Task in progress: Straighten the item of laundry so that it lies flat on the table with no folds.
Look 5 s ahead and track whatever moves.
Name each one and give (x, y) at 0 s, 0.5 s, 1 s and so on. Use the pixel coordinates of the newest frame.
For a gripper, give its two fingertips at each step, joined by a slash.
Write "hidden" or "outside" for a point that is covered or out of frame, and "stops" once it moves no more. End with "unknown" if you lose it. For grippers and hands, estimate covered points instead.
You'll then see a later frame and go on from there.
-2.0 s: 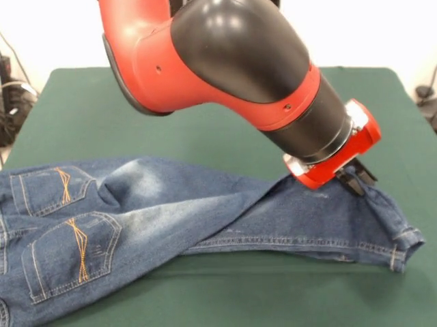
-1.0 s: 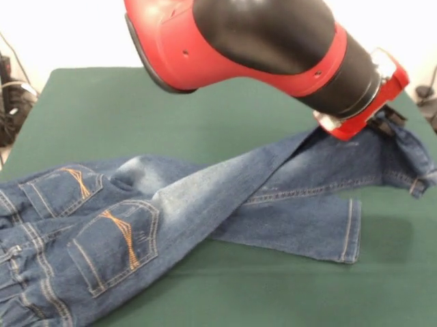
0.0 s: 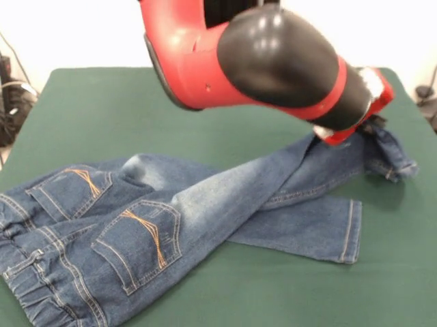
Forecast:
blue denim jeans: (175, 222) (173, 225) (172, 225) (171, 224) (170, 225) (169, 226) (169, 228) (169, 231) (169, 237) (168, 240) (166, 240)
red gripper with black fingers: (374, 134)/(385, 124) (342, 155)/(353, 146) (333, 152)/(343, 143) (339, 135)/(349, 126) (334, 141)/(345, 132) (329, 155)/(340, 147) (331, 190)/(341, 182) (333, 219)/(344, 212) (327, 277)/(342, 272) (308, 326)/(325, 323) (291, 326)/(309, 326)

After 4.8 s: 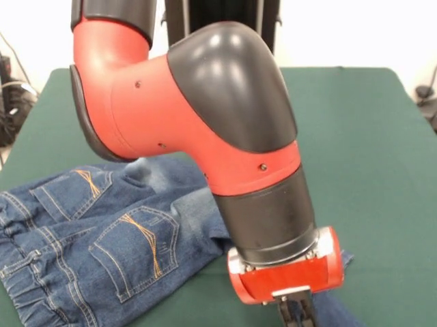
red gripper with black fingers: (294, 326)/(311, 326) (288, 326)/(306, 326) (284, 326)/(302, 326) (274, 324)/(306, 317) (278, 317)/(330, 300) (302, 307)/(352, 289) (308, 284)/(357, 265) (259, 258)/(307, 241) (210, 226)/(263, 212) (192, 190)/(257, 173) (196, 173)/(273, 154)

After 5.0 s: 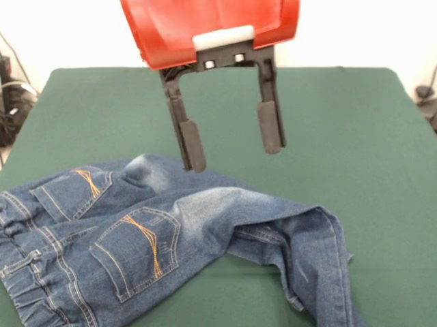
red gripper with black fingers: (197, 171)/(274, 152) (294, 189)/(376, 167) (347, 215)/(426, 191) (342, 266)/(410, 243) (330, 295)/(389, 273) (326, 305)/(379, 287) (299, 325)/(349, 321) (259, 326)/(307, 326) (223, 326)/(270, 326) (191, 326)/(238, 326) (167, 326)/(215, 324)

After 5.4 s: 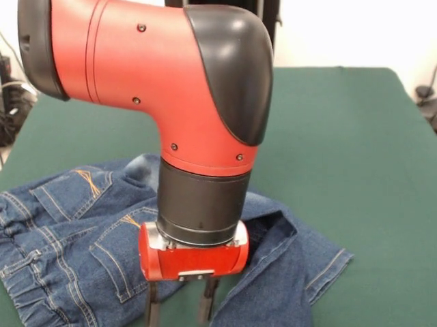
red gripper with black fingers: (151, 326)/(203, 324) (142, 326)/(197, 320) (135, 294)/(202, 290) (92, 244)/(170, 244) (53, 171)/(126, 172) (46, 157)/(113, 159) (38, 157)/(97, 156) (24, 153)/(78, 152) (13, 148)/(66, 143) (24, 160)/(74, 152) (22, 166)/(72, 158)

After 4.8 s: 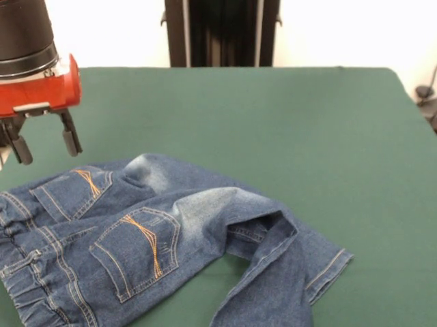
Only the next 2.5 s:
red gripper with black fingers: (25, 163)/(75, 155) (17, 169)/(67, 161) (5, 181)/(49, 175) (0, 189)/(41, 184) (1, 193)/(47, 186) (3, 197)/(53, 188)

